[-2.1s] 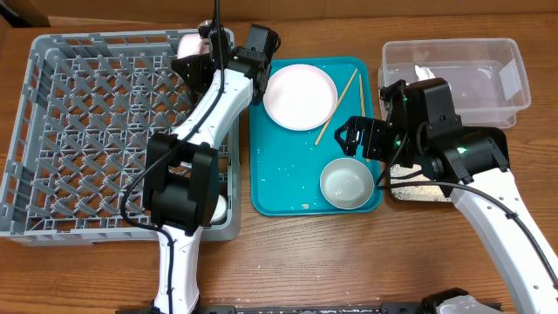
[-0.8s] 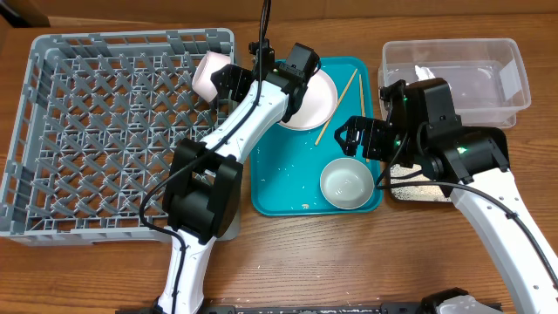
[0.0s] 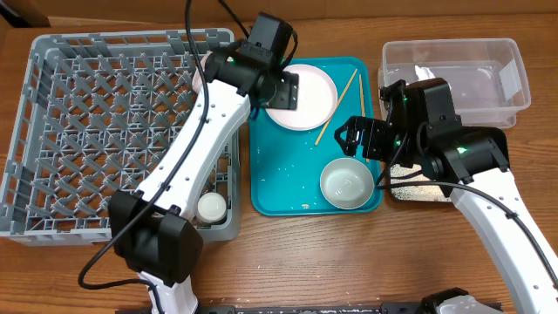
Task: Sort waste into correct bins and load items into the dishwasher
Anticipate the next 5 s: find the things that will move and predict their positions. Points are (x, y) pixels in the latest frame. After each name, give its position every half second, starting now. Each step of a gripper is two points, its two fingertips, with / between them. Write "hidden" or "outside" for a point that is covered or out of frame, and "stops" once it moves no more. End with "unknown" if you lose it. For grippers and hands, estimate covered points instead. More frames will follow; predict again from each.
pale grey bowl: (347, 183) (347, 183) (347, 183) (347, 183) (347, 183) (347, 183) (347, 183) (347, 183) (305, 171) (263, 159) (221, 147)
robot's left gripper: (252, 94)/(291, 97) (282, 121)/(319, 124) (309, 137)/(347, 143) (312, 143)/(350, 149) (313, 149)/(348, 155) (320, 164)/(347, 168) (320, 170)/(331, 171) (323, 172)/(327, 173) (315, 178)/(315, 178) (252, 164)/(252, 164) (186, 147)/(187, 147)
robot's right gripper: (337, 135)/(375, 141) (369, 117)/(407, 129) (465, 122)/(510, 146) (465, 129)/(509, 154) (459, 123)/(502, 149) (448, 118)/(489, 145) (440, 119)/(479, 146) stops

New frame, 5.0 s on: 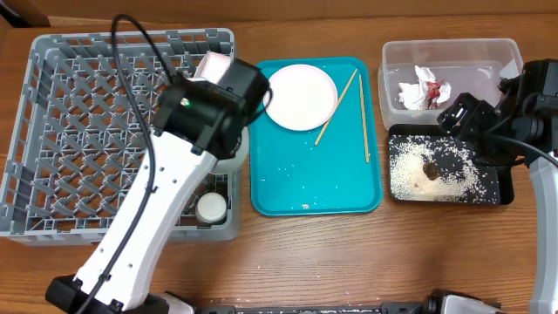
pale grey bowl: (221, 147) (169, 127) (136, 109) (165, 105) (176, 112) (177, 115) (178, 118) (178, 120) (178, 124) (190, 133) (202, 138)
robot's left gripper: (186, 147)/(187, 147) (127, 141)/(127, 141) (130, 132)/(130, 132) (158, 120)/(158, 120) (168, 125)/(168, 125) (173, 129)/(174, 129) (169, 129)/(169, 129) (167, 133)/(167, 133) (168, 134)/(168, 134) (171, 146)/(187, 141) (182, 151)/(204, 147)

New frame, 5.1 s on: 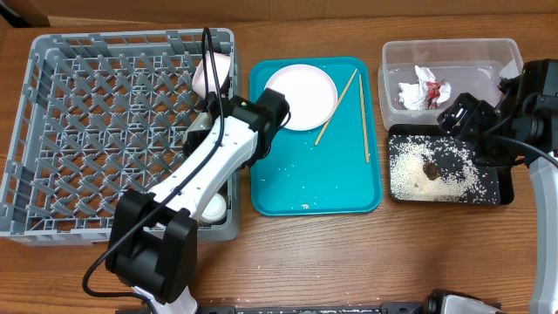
pale grey bowl: (205, 139) hidden (213, 147) stops
pink plate: (300, 97) (300, 97) (300, 97) (300, 97) (301, 98) (307, 102) (312, 102) (200, 28) (166, 27) (152, 44) (160, 61)
wooden chopstick: (336, 107) (336, 107) (336, 107) (336, 107) (338, 111) (349, 129) (362, 144) stops
robot's left gripper: (187, 150)/(214, 148) (229, 126)/(274, 129) (272, 85)/(311, 82) (278, 132)/(298, 119) (282, 131)/(294, 122) (286, 126)/(287, 126) (278, 106)/(278, 106) (176, 40)/(176, 40) (90, 36)/(90, 36) (120, 44)/(120, 44) (125, 52)/(153, 61)

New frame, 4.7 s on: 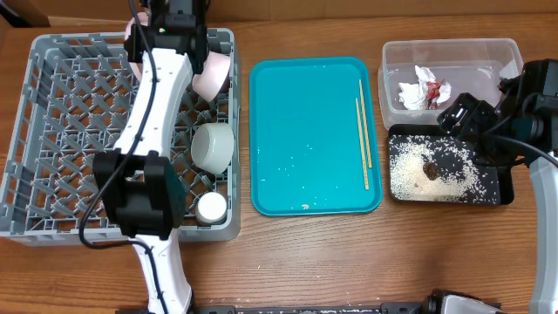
pink plate: (146, 51) (161, 62) (163, 65) (163, 65) (163, 65) (163, 65) (163, 65) (163, 65) (163, 65) (163, 65) hidden
wooden chopstick: (362, 144) (362, 144) (362, 144) (362, 144) (362, 144) (362, 144) (361, 144) (359, 145) (342, 142) (308, 127) (216, 106)
robot's left gripper: (129, 48)/(129, 48) (127, 58)/(160, 69) (158, 33)/(209, 34) (286, 81)/(320, 79) (333, 122)/(365, 119) (336, 133)/(364, 130) (341, 135)/(370, 134) (340, 138)/(363, 137) (345, 141)/(345, 141) (312, 119)/(312, 119) (217, 87)/(217, 87)

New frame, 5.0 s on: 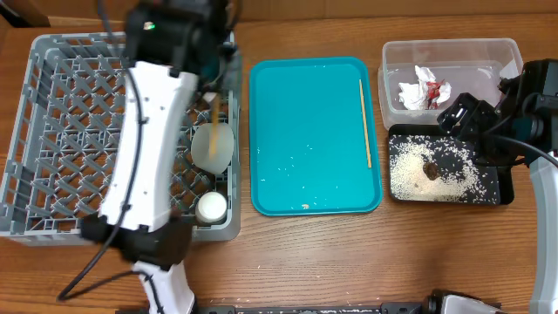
wooden chopstick: (216, 106) (192, 133) (167, 160) (171, 167) stops
robot's left gripper: (217, 87)/(217, 87) (157, 139)/(157, 139) (148, 138)/(166, 139) (177, 116)/(193, 116) (318, 93)/(339, 97) (340, 122)/(361, 123) (346, 127)/(368, 125) (345, 129)/(363, 129) (343, 129)/(363, 131) (341, 130)/(364, 135) (344, 124)/(368, 129)

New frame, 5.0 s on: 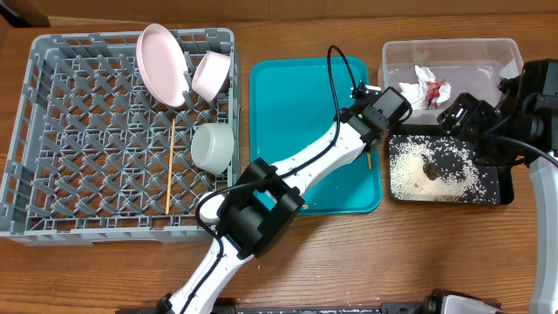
wooden chopstick: (366, 125) (368, 123) (368, 123) (367, 124) (367, 124) (365, 124) (363, 124) hidden hidden (184, 126) (177, 151)
robot's left gripper: (344, 124)/(368, 129) (342, 128)/(366, 133) (342, 129)/(367, 134) (343, 130)/(367, 136) (346, 129)/(370, 133) (347, 128)/(372, 130) (350, 134)/(366, 135) (344, 137)/(344, 137) (255, 80)/(255, 80) (185, 133)/(186, 133) (175, 172)/(175, 172)

